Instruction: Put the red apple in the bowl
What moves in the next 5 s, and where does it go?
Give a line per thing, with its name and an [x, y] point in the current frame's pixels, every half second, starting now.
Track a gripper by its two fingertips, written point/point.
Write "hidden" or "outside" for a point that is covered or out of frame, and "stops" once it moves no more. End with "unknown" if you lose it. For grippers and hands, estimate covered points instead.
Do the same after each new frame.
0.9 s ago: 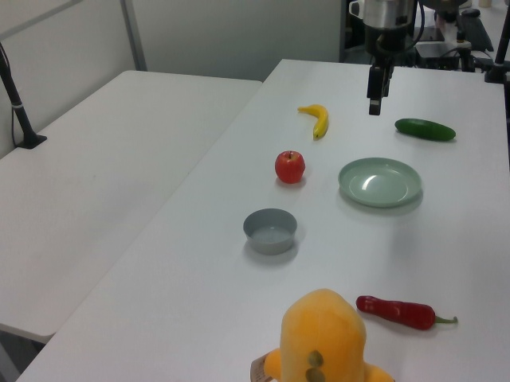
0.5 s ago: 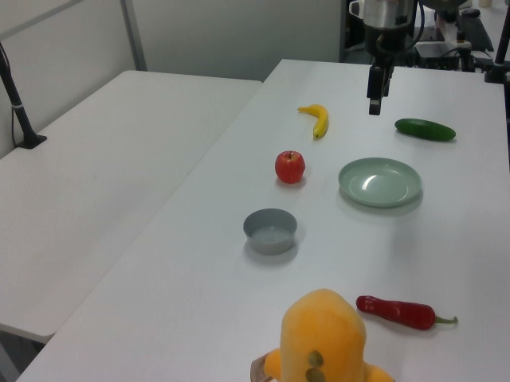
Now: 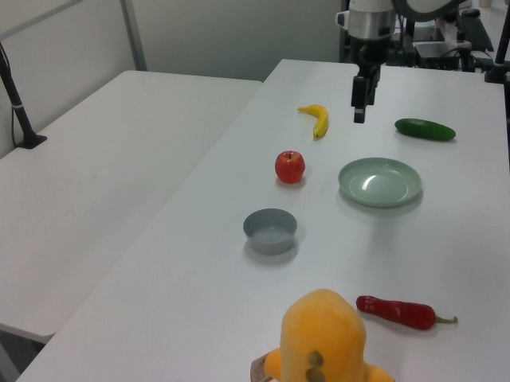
red apple: [290, 167] [290, 167] [290, 167] [290, 167] [291, 167] [291, 164] [283, 165] [272, 178] [265, 195] [262, 216] [270, 229]
gripper: [370, 106]/[361, 123] [340, 112]/[325, 127] [313, 131]/[295, 147] [305, 146]/[285, 162] [305, 149]/[285, 166] [300, 157]/[286, 170] [294, 148]/[280, 160] [281, 171]/[267, 184] [273, 187]/[260, 202] [274, 195]/[259, 214] [276, 192]/[258, 215]

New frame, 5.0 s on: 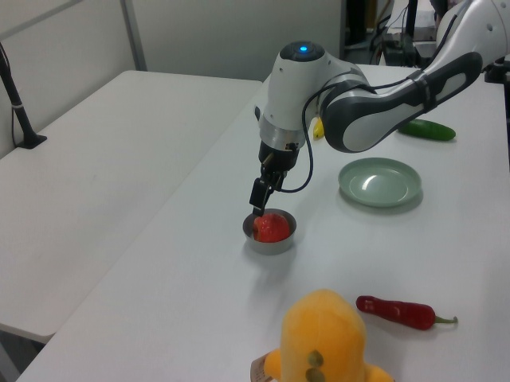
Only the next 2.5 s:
gripper: [275, 192]/[258, 215] [298, 164]/[281, 188] [348, 129]/[337, 153] [366, 102]/[353, 117] [367, 104]/[355, 119] [370, 106]/[360, 122]

